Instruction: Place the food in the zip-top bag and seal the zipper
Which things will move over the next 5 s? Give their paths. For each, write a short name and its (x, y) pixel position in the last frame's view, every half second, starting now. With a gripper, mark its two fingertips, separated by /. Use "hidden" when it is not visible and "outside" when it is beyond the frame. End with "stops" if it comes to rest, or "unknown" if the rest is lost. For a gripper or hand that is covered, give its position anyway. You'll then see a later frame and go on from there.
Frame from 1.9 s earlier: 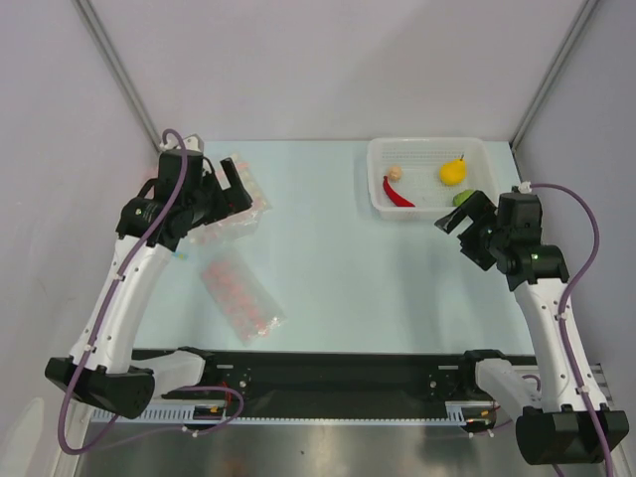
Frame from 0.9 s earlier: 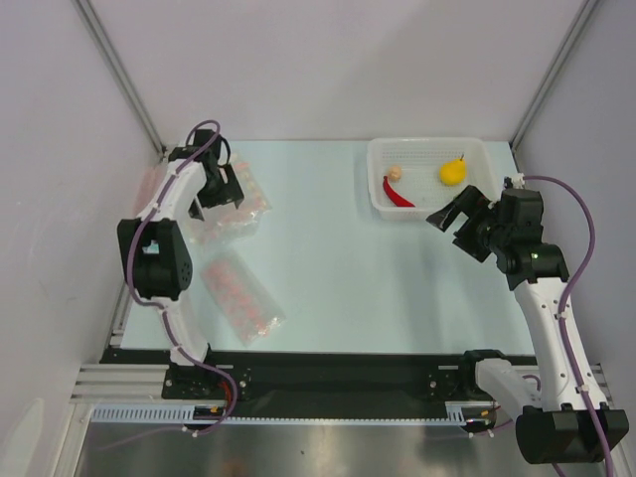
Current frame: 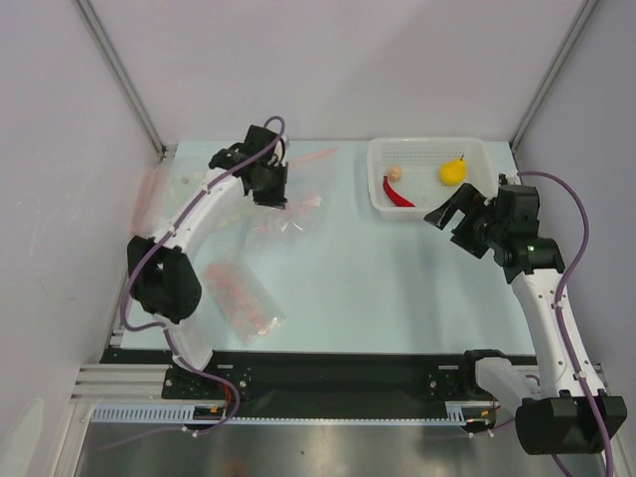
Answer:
clear zip-top bag with pink dots and pink zipper: (293, 199) (324, 231) (343, 252) (349, 241) (352, 241) (356, 241) (369, 231) (376, 231) (382, 231) (381, 236) (386, 236)
robot's left gripper: (283, 207)/(283, 207) (310, 240)/(310, 240) (317, 263)/(317, 263) (312, 255)/(312, 255) (312, 250)/(312, 250) (314, 251)/(314, 251) (310, 221)/(338, 242) (355, 196)/(385, 201) (367, 208)/(395, 206) (373, 206)/(398, 202) (388, 206)/(388, 206)
robot's right gripper: (428, 217)/(453, 237) (404, 198)/(421, 214) (390, 204)/(408, 219) (383, 210)/(400, 222) (370, 194)/(385, 206) (368, 207)/(378, 214) (373, 208)/(373, 208) (387, 213)/(387, 213) (391, 215)/(391, 215) (389, 220)/(389, 220) (380, 225)/(387, 222)

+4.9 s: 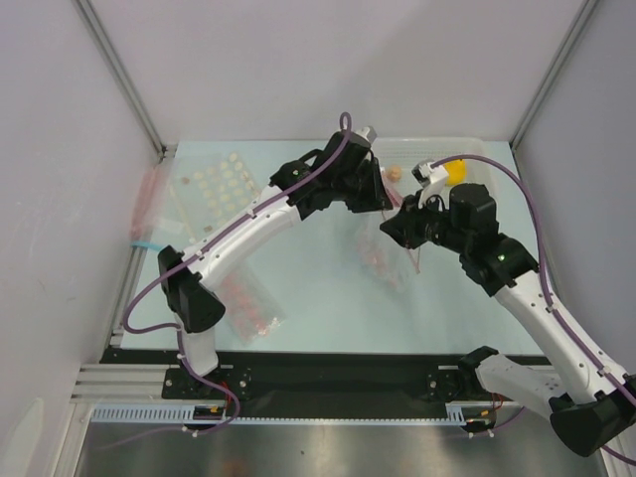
clear zip-top bag with pink dots and pink zipper: (388, 236) (373, 233) (373, 233) (369, 225) (374, 225) (361, 226) (348, 226) (340, 228) (339, 230) (344, 230) (346, 230)
robot's left gripper: (388, 206)/(391, 206) (373, 210)/(373, 210) (373, 208)/(373, 208) (372, 205)/(374, 205) (369, 217)/(385, 219) (366, 214)/(366, 214) (335, 219)/(335, 219) (327, 219)/(327, 219) (346, 224)/(346, 224) stops
robot's right gripper: (382, 224)/(385, 223) (382, 218)/(396, 212) (381, 218)/(396, 214) (385, 220)/(385, 220) (386, 218)/(386, 218) (390, 216)/(390, 216) (372, 220)/(372, 220) (354, 222)/(360, 222) (347, 225)/(365, 226) (361, 229)/(369, 231) (380, 237)/(386, 238)

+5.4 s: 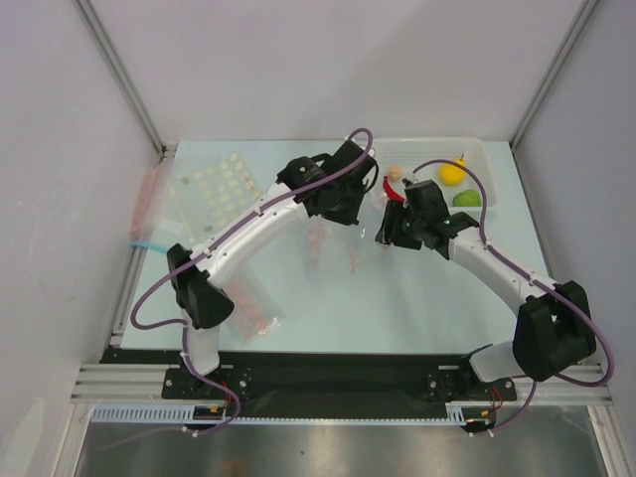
clear zip-top bag with pink dots and pink zipper: (347, 230) (334, 226) (324, 229) (319, 228) (319, 226) (318, 224) stops
red chili pepper: (396, 195) (396, 195) hidden (396, 195) (396, 195) (396, 195) (394, 195) (397, 194) (401, 178) (385, 201) (373, 234)
small beige garlic bulb: (395, 173) (395, 173) (395, 173) (395, 173) (395, 173) (395, 173) hidden hidden hidden hidden (431, 171)
robot's left gripper: (348, 220)/(348, 220) (333, 210)/(333, 210) (330, 228)/(330, 228) (335, 224)/(335, 224) (337, 221)/(337, 221) (333, 219)/(333, 219) stops
robot's right gripper: (377, 238)/(394, 241) (348, 232)/(360, 233) (339, 228)/(360, 230) (360, 213)/(379, 215) (401, 174)/(419, 178) (403, 188)/(426, 190) (393, 199)/(414, 198) (396, 201)/(408, 200) (397, 187)/(405, 187) (389, 196)/(396, 197) (371, 235)/(377, 234)

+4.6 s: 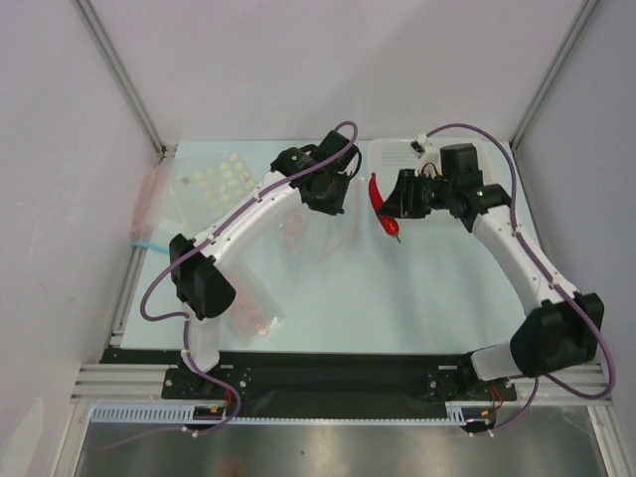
clear zip-top bag with pink dots and pink zipper: (320, 219) (322, 222) (330, 227) (338, 233) (344, 241) (327, 225) (309, 208) (304, 207) (308, 216) (306, 214) (305, 212)
red chili pepper: (382, 208) (371, 240) (368, 238) (365, 236) (360, 243) (333, 237) (306, 227) (294, 230) (294, 237) (293, 234) (293, 232)
robot's left gripper: (333, 212)/(333, 212) (334, 217)/(334, 217) (344, 225)/(344, 225) (352, 235)/(352, 235) (360, 234)/(360, 234) (340, 206)/(340, 206) (305, 180)/(305, 180) (305, 198)/(305, 198) (315, 207)/(315, 207) (320, 204)/(320, 204) (320, 202)/(320, 202)
robot's right gripper: (380, 211)/(387, 211) (369, 244)/(375, 244) (361, 251)/(367, 251) (360, 235)/(366, 238) (353, 221)/(367, 232) (363, 211)/(377, 217) (406, 178)/(422, 185) (446, 175)/(469, 189) (458, 160)/(480, 173) (457, 153)/(477, 164) (453, 162)/(463, 166)

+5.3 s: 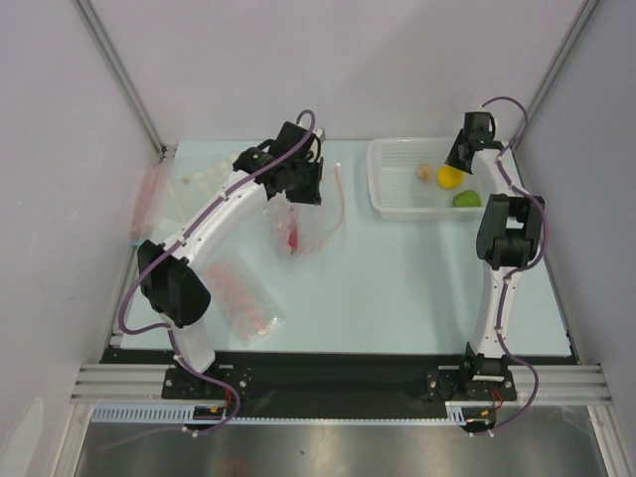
clear zip-top bag with pink dots and pink zipper: (305, 212) (313, 213) (337, 207) (343, 216) (350, 219) (332, 207) (314, 194) (298, 188) (305, 197) (310, 202) (322, 208)
red chili pepper: (293, 232) (300, 233) (334, 225) (333, 235) (334, 239) (320, 229) (306, 219) (288, 211) (294, 219) (293, 220) (303, 225)
yellow pear: (450, 175) (435, 170) (375, 189) (366, 208) (361, 223) (336, 216) (311, 208) (293, 202) (301, 212) (303, 214) (314, 221)
small beige garlic bulb: (424, 172) (424, 172) hidden hidden hidden hidden (424, 172) (424, 172) (424, 174) (407, 168) (370, 177)
robot's left gripper: (320, 202)/(320, 202) (325, 208)/(325, 208) (336, 203)/(336, 203) (345, 207)/(345, 207) (351, 204)/(351, 204) (329, 191)/(329, 191) (305, 175)/(305, 175) (293, 171)/(293, 171) (311, 182)/(311, 182) (319, 186)/(319, 186) (330, 196)/(330, 196)
robot's right gripper: (454, 164)/(464, 168) (442, 153)/(454, 158) (382, 174)/(392, 176) (373, 196)/(383, 197) (361, 207)/(378, 210) (398, 169)/(418, 176) (415, 167)/(438, 177) (416, 163)/(440, 171) (419, 170)/(429, 173) (415, 165)/(425, 168) (354, 176)/(364, 176)

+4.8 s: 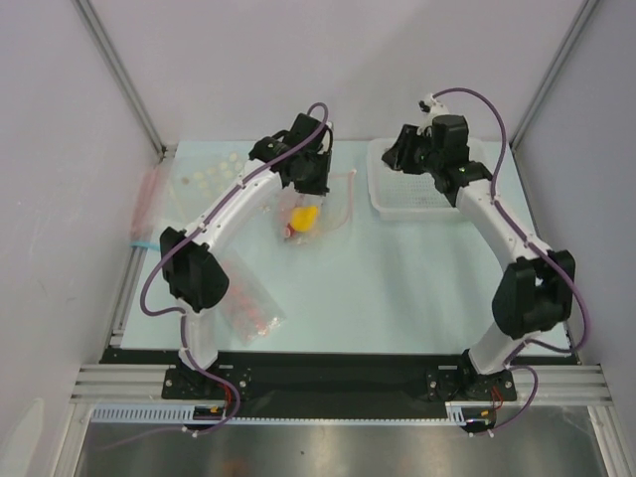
clear zip-top bag with pink dots and pink zipper: (314, 207) (331, 210) (324, 215) (327, 217) (327, 217) (326, 217) (327, 217) (329, 215) (335, 219) (342, 223) (347, 224)
red chili pepper: (292, 221) (316, 230) (312, 242) (323, 242) (322, 241) (321, 242) (322, 242) (321, 240) (325, 241) (328, 247) (339, 248)
yellow pear: (305, 218) (324, 225) (317, 233) (326, 234) (325, 234) (324, 234) (325, 235) (324, 234) (329, 235) (333, 240) (345, 239)
small beige garlic bulb: (389, 160) (348, 196) (337, 223) (337, 230) (336, 230) (337, 230) (338, 230) (339, 229) (343, 233) (352, 237) (359, 238)
green fruit: hidden (466, 200) (466, 200) (466, 200) (466, 200) (465, 200) (463, 201) (414, 170) (360, 193) (355, 214) (348, 231)
robot's left gripper: (325, 194)/(325, 194) (334, 195)/(334, 195) (330, 195)/(330, 195) (324, 198)/(324, 198) (321, 198)/(321, 198) (321, 198)/(321, 198) (323, 198)/(323, 198) (329, 195)/(329, 195) (337, 198)/(337, 198) (341, 202)/(341, 202) (343, 204)/(343, 204)
robot's right gripper: (386, 157)/(397, 158) (344, 195)/(354, 195) (341, 205)/(365, 205) (421, 169)/(447, 179) (462, 190)/(491, 205) (459, 193)/(486, 206) (458, 197)/(479, 207) (415, 162)/(438, 168) (357, 191)/(377, 191) (349, 212)/(372, 211) (357, 206)/(383, 206)

